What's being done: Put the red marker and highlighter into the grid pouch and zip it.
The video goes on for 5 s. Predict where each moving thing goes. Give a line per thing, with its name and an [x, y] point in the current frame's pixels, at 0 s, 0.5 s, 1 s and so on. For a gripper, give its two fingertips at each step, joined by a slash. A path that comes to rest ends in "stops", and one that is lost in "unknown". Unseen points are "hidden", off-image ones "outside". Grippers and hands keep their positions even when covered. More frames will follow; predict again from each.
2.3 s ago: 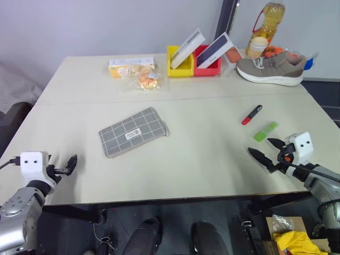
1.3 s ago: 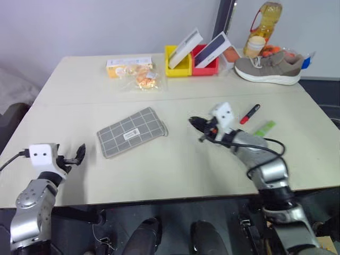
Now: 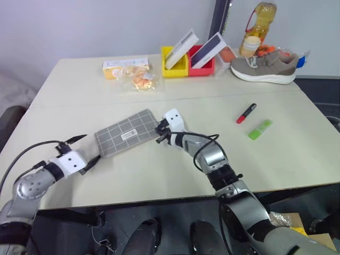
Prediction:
gray grid pouch: [129, 133] [128, 131] [130, 127] [140, 122] [146, 120] [151, 121] [157, 123] [150, 115] [154, 114] [157, 115] [151, 109]
red and black marker: [246, 113] [246, 113] [246, 113] [246, 113] [246, 113] [246, 113] [246, 113] [246, 113] [246, 113] hidden [211, 90]
left gripper: [87, 135]/[101, 155] [109, 134]/[111, 148] [121, 135]/[120, 141] [128, 131]/[129, 135] [132, 130]/[134, 133] [138, 130]/[139, 134] [144, 131]/[146, 134] [135, 125]/[137, 129] [140, 124]/[143, 127] [143, 125]/[146, 129] [137, 120]/[139, 123]
right gripper: [155, 130]/[157, 127] [156, 131]/[158, 129] [163, 124]/[167, 121] [167, 122]/[178, 113] [170, 121]/[177, 115] [160, 126]/[162, 124] [143, 138]/[145, 136] [165, 134]/[175, 121] [233, 112]/[253, 110] [240, 117]/[244, 119] [214, 99]/[218, 97]

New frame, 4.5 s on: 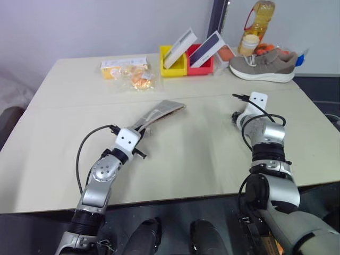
gray grid pouch: [157, 115] [151, 109] [151, 109] [155, 113] [165, 122] [170, 123] [168, 118] [168, 117] [167, 116] [167, 116] [168, 118]
red and black marker: hidden [211, 90] [192, 103] [182, 114] [183, 124] [182, 123] hidden hidden hidden hidden hidden
green highlighter: hidden hidden [260, 130] [260, 130] [260, 130] hidden hidden [256, 125] [235, 107] [201, 116] [189, 124]
left gripper: [143, 125]/[146, 129] [137, 120]/[139, 123] [136, 119]/[138, 122] [140, 122]/[142, 126] [149, 128]/[151, 133] [153, 129]/[155, 133] [153, 127]/[156, 130] [154, 126]/[156, 129] [152, 124]/[154, 128] [150, 123]/[153, 126] [152, 125]/[154, 129]
right gripper: [240, 117]/[244, 119] [214, 99]/[218, 97] [198, 111]/[201, 108] [189, 122]/[191, 115] [186, 129]/[185, 118] [190, 123]/[195, 105] [226, 125]/[237, 119] [249, 128]/[260, 130] [233, 116]/[240, 114] [207, 124]/[211, 118] [198, 130]/[200, 122]

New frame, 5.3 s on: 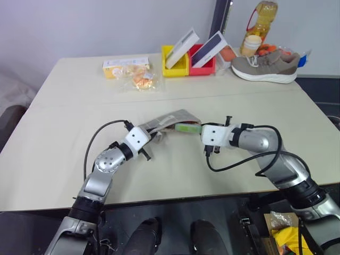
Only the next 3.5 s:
gray grid pouch: [169, 122] [176, 124] [183, 113] [188, 110] [190, 108] [185, 110] [180, 123] [174, 131]
green highlighter: [189, 129] [185, 129] [188, 112] [193, 107] [198, 104] hidden hidden hidden
left gripper: [155, 128]/[157, 132] [162, 129]/[164, 133] [164, 116]/[166, 119] [171, 113]/[173, 116] [174, 113]/[176, 116] [170, 113]/[172, 116] [153, 123]/[159, 127] [121, 148]/[135, 154]
right gripper: [199, 133]/[200, 125] [188, 136]/[188, 120] [178, 127]/[187, 102] [168, 131]/[182, 117] [174, 125]/[183, 119] [195, 115]/[198, 113] [221, 119]/[225, 115] [215, 140]/[227, 130]

